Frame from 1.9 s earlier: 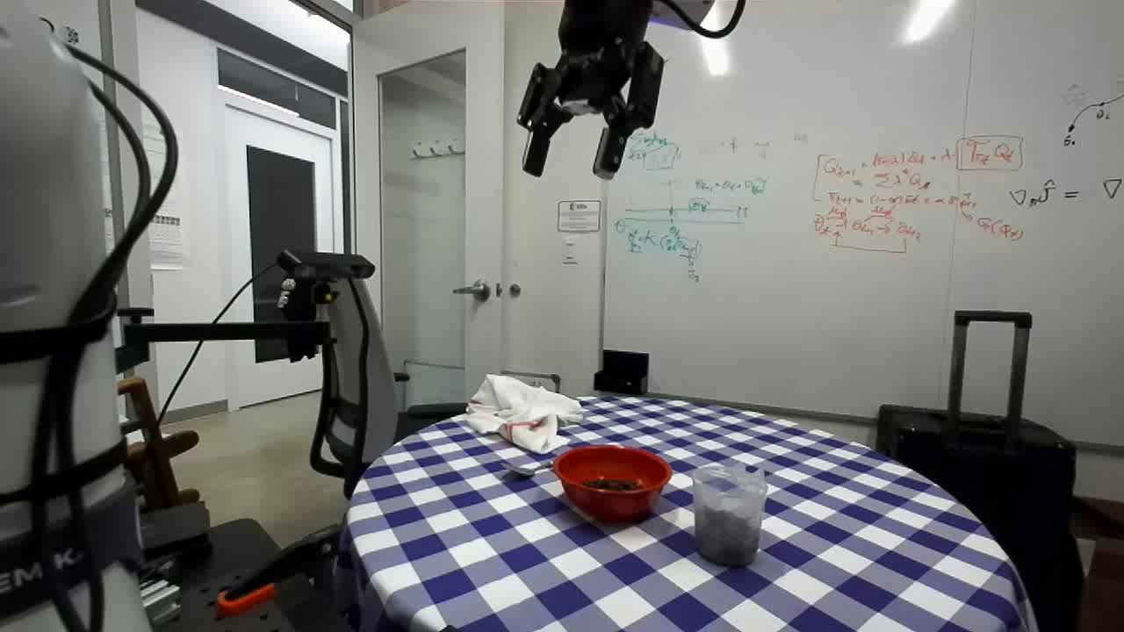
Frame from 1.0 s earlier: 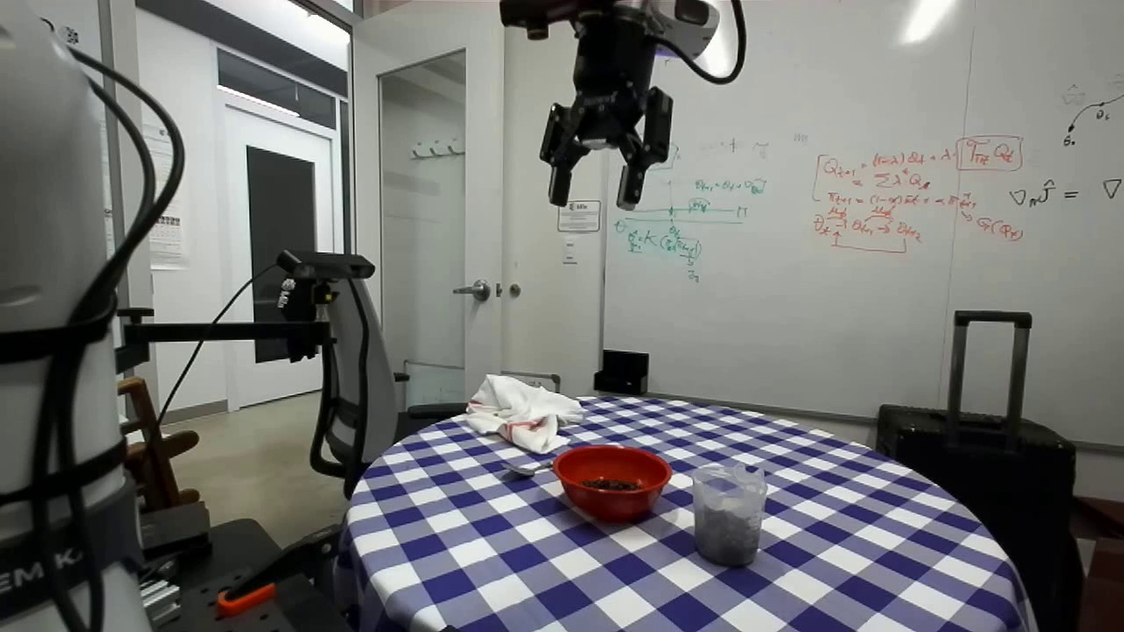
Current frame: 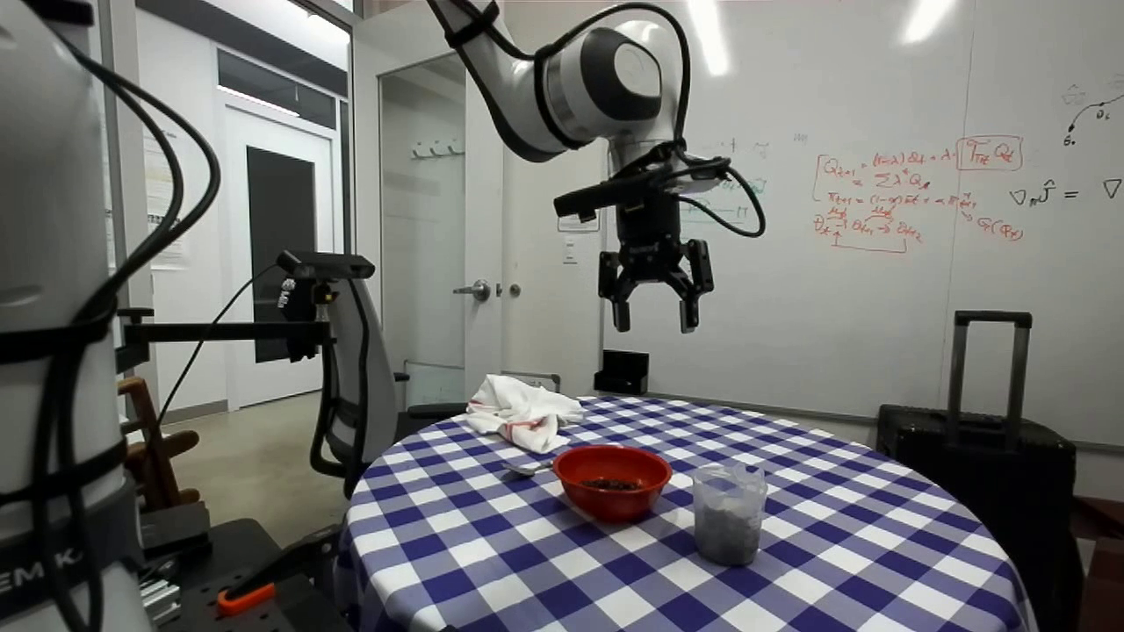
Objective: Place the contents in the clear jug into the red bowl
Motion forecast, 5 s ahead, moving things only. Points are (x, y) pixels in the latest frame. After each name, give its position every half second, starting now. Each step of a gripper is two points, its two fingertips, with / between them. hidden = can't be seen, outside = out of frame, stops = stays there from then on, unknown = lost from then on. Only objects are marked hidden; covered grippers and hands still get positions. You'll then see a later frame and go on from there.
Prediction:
gripper: (687, 332)/(627, 332) (724, 360)/(666, 360) (774, 386)/(713, 386) (800, 426)/(734, 422) (779, 456)/(713, 449) (749, 462)/(687, 453) (760, 456)/(698, 448) (770, 457)/(708, 450) (782, 463)/(719, 456) (788, 474)/(730, 467) (775, 486)/(753, 483)

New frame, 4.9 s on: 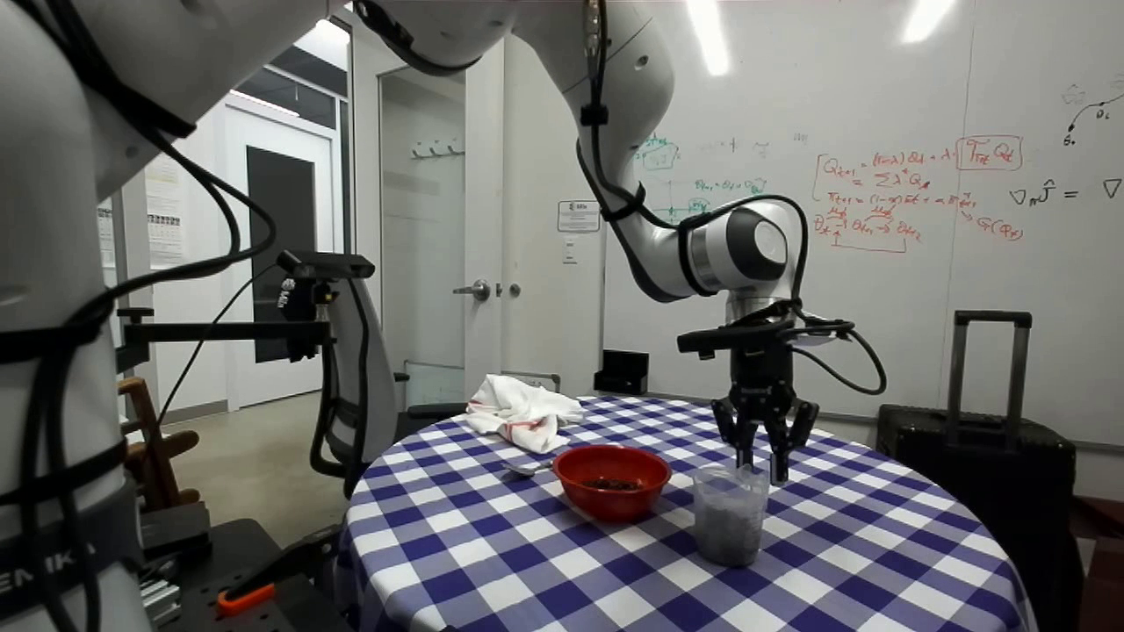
clear plastic jug: (731, 514) (717, 500) (694, 423) (615, 349) (564, 311) (552, 320) (544, 332) (552, 347) (561, 342) (570, 337) (574, 329)
gripper: (780, 486)/(748, 481) (758, 476)/(739, 474) (725, 401)/(706, 401) (645, 337)/(627, 333) (587, 311)/(570, 302) (551, 303)/(537, 290) (560, 327)/(547, 317) (560, 340)/(549, 328) (572, 340)/(562, 328) (573, 333)/(566, 319) (585, 321)/(579, 306)

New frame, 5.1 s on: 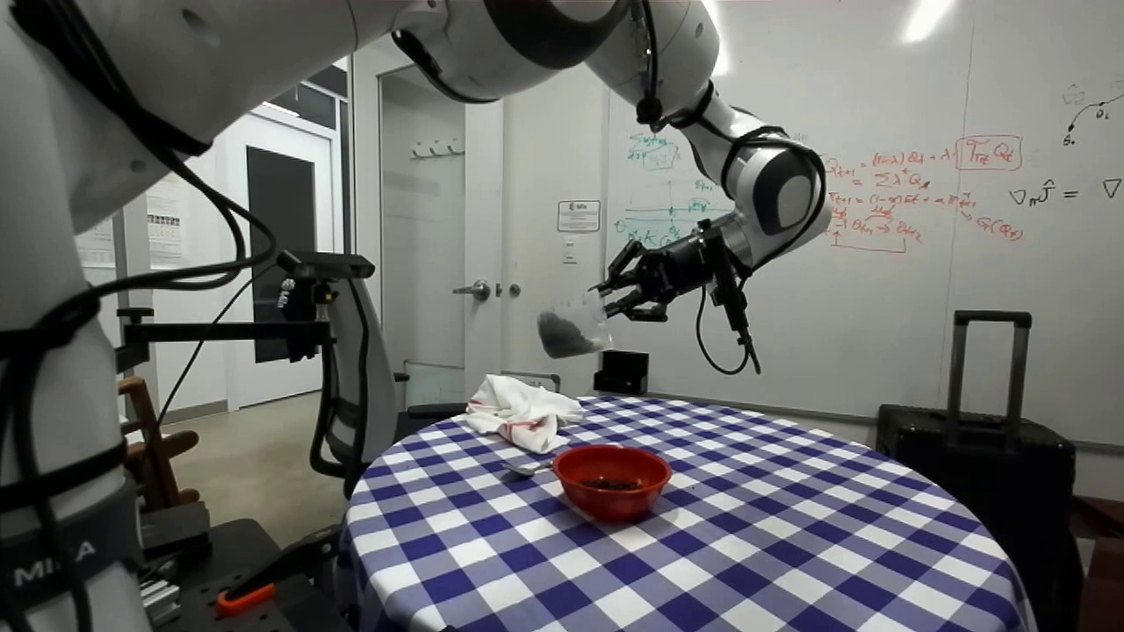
clear plastic jug: (574, 327) (576, 346) (566, 358) (561, 356) (573, 335) (574, 329) (566, 332) (559, 332) stops
gripper: (591, 320)/(585, 305) (598, 340)/(592, 326) (582, 353)/(577, 338) (579, 354)/(575, 340) (599, 322)/(595, 308) (598, 323)/(596, 309) (589, 323)/(588, 309) (580, 327)/(579, 312) stops

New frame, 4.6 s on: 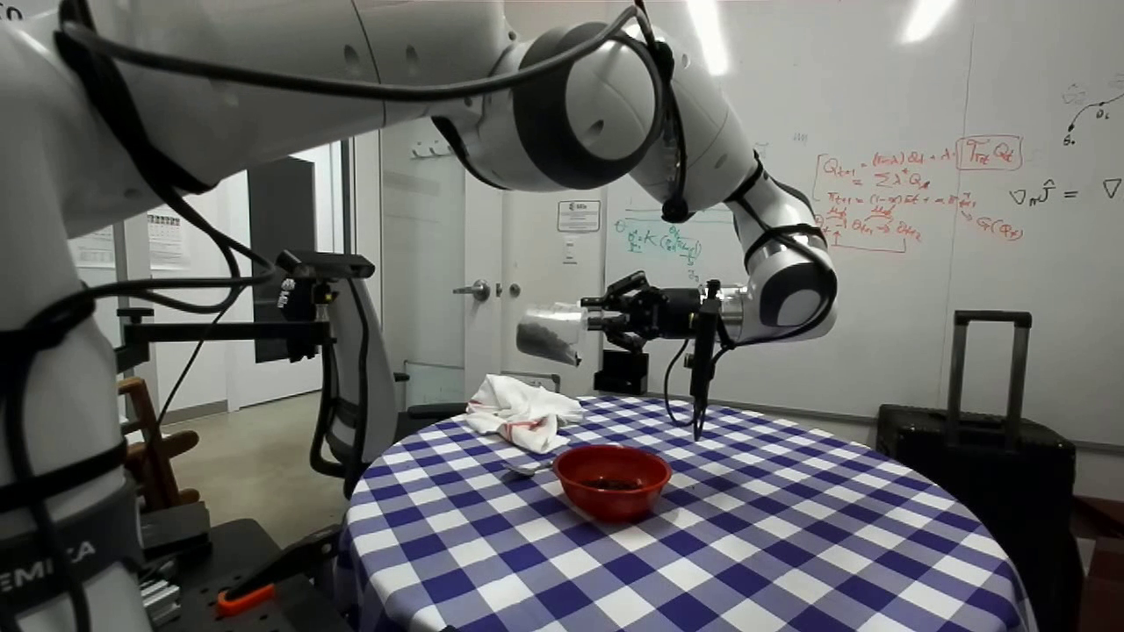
clear plastic jug: (551, 334) (554, 328) (557, 323) (564, 326) (567, 335) (567, 342) (601, 341) (683, 357) (765, 395) (822, 445) (798, 483)
gripper: (574, 327)/(574, 313) (576, 323)/(576, 309) (580, 319)/(580, 305) (588, 319)/(588, 305) (586, 332)/(585, 318) (586, 340)/(583, 326) (617, 335)/(610, 322) (696, 342)/(683, 332) (777, 368)/(759, 364) (840, 410)/(817, 410) (820, 441)/(797, 442)

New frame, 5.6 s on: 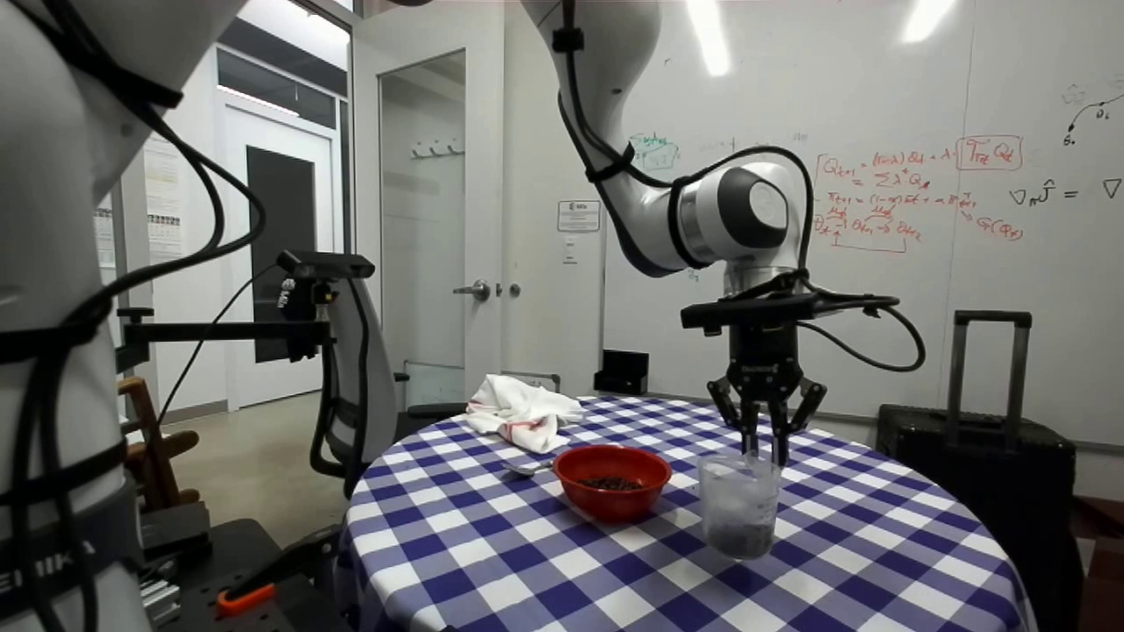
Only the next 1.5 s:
clear plastic jug: (739, 506) (721, 515) (706, 528) (706, 528)
gripper: (778, 471)/(756, 468) (763, 482)/(742, 479) (751, 491)/(706, 482) (730, 415)/(670, 398)

